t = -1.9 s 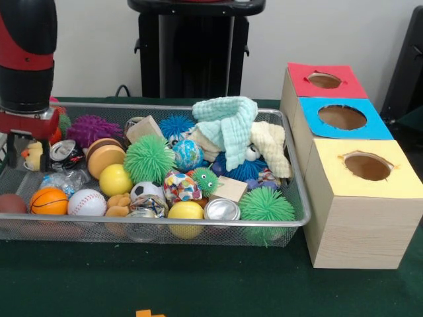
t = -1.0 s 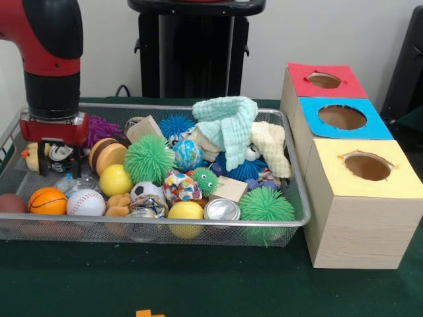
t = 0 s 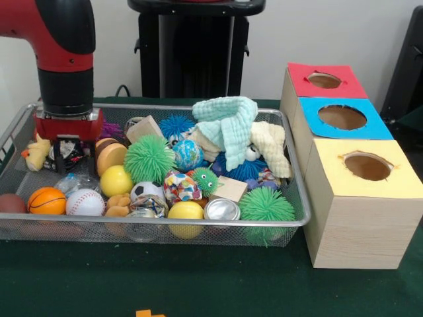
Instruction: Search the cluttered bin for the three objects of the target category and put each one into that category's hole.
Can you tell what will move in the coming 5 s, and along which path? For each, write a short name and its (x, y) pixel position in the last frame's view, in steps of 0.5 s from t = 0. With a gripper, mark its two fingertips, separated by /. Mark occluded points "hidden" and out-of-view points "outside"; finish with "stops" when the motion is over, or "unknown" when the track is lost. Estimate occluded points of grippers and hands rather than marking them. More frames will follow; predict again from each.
crushed clear plastic bottle: (77, 186) (77, 186) (77, 186) (75, 185) (71, 184) (54, 184) (54, 184) (54, 184) (49, 183) (41, 183) (35, 185)
green spiky ball with big eyes: (149, 159) (149, 159) (150, 160) (149, 161) (145, 162) (116, 167) (119, 168) (119, 168) (117, 169) stops
yellow smiley ball: (116, 181) (116, 181) (117, 181) (115, 182) (110, 183) (89, 181) (89, 180) (90, 182) (87, 182) (87, 185) (83, 188)
toy hamburger: (110, 157) (109, 157) (109, 157) (108, 158) (105, 159) (101, 157) stops
gripper: (86, 175)/(62, 175) (103, 155)/(79, 155) (118, 159)/(94, 160) (124, 176)/(101, 178) (113, 172)/(90, 173) (75, 167)/(52, 167) (64, 168)/(41, 167) (69, 173)/(46, 172) (62, 181)/(39, 179) (59, 191)/(34, 190) (50, 200)/(25, 197)

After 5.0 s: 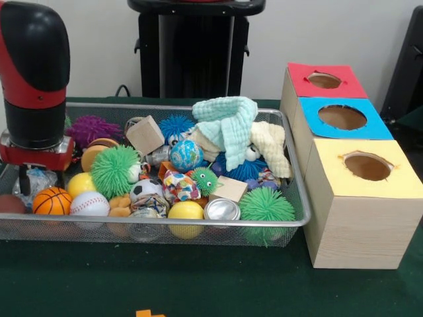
crushed clear plastic bottle: (35, 185) (34, 184) (30, 178) (30, 172) (36, 186) (35, 187) (30, 188) (31, 188) stops
yellow plush duck: hidden hidden hidden (36, 153) (36, 153) (35, 154) (35, 159) (36, 160) (37, 160) (39, 160) (41, 161)
green spiky ball with big eyes: (116, 171) (114, 172) (111, 174) (110, 175) (110, 175) (109, 176) (107, 179) (108, 179) stops
yellow smiley ball: (83, 188) (81, 188) (76, 186) (75, 184) (75, 184) (74, 183) (71, 182) (72, 181) stops
small orange basketball: (52, 205) (52, 205) (46, 203) (47, 204) (47, 204) (46, 204) (41, 205) (42, 205) stops
white baseball: (89, 209) (89, 209) (88, 208) (85, 207) (85, 207) (84, 207) (79, 207) (80, 207) (81, 207) stops
gripper: (50, 199)/(25, 197) (49, 200)/(24, 197) (43, 193)/(18, 189) (46, 174)/(23, 167) (44, 161)/(24, 150) (30, 146)/(10, 133) (38, 178)/(18, 170) (43, 180)/(24, 175) (46, 180)/(27, 176) (48, 181)/(30, 177) (53, 182)/(35, 180)

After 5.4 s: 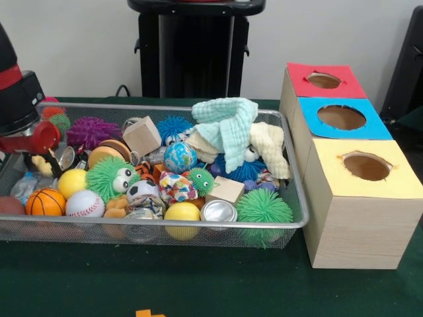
crushed clear plastic bottle: (33, 188) (31, 202) (29, 208) (28, 207) (40, 197) (41, 186) (36, 185) stops
yellow smiley ball: (74, 185) (82, 188) (84, 188) (86, 184) (87, 179) (76, 177) (70, 179) stops
small orange basketball: (46, 205) (49, 205) (50, 204) (52, 203) (59, 204) (51, 206) (44, 206) stops
white baseball: (85, 207) (90, 207) (91, 207) (94, 206) (93, 206) (86, 206) (82, 207) stops
gripper: (57, 186)/(40, 187) (60, 206)/(43, 207) (61, 209)/(43, 209) (58, 202)/(37, 203) (63, 182)/(39, 184) (79, 161)/(54, 164) (106, 154)/(82, 157) (111, 158)/(88, 161) (104, 153)/(83, 155) (92, 156)/(70, 158) (76, 165)/(54, 166)

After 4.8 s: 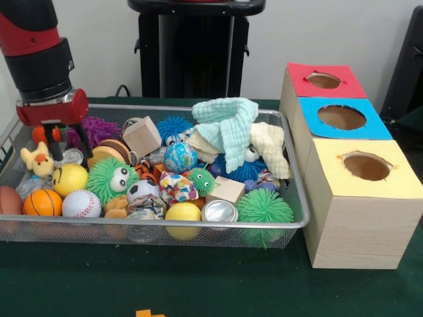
gripper: (81, 161)/(59, 163) (66, 176)/(43, 178) (46, 196)/(21, 197) (44, 208)/(18, 208) (61, 194)/(32, 195) (36, 185)/(8, 184) (13, 183)/outside (13, 182)/outside (26, 177)/outside (41, 170)/(15, 169) (47, 169)/(22, 168)

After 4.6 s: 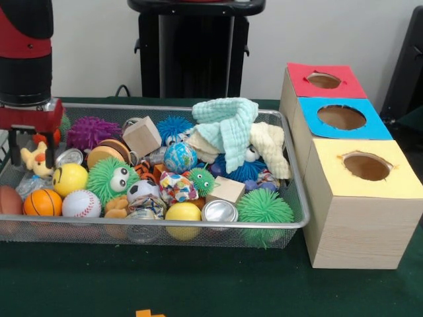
crushed clear plastic bottle: (36, 187) (38, 187) (37, 189) (36, 191) (35, 192) (27, 187) (22, 184) stops
gripper: (43, 169)/(17, 168) (50, 171)/(25, 170) (60, 180)/(36, 179) (55, 188)/(32, 186) (55, 188)/(31, 186) (38, 189)/(38, 189) (38, 188)/(38, 188) (38, 185)/(38, 185) (41, 185)/(19, 181) (42, 187)/(20, 183) (46, 170)/(24, 167)

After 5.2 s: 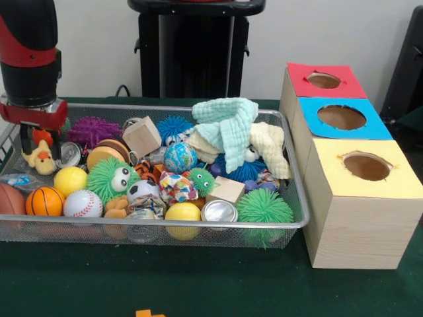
gripper: (49, 160)/(27, 156) (50, 148)/(28, 144) (55, 153)/(32, 151) (47, 163)/(22, 161) (29, 178)/(5, 175) (19, 184)/outside (21, 185)/outside (44, 204)/(19, 201) (38, 219)/(13, 216) (26, 206)/(1, 203) outside

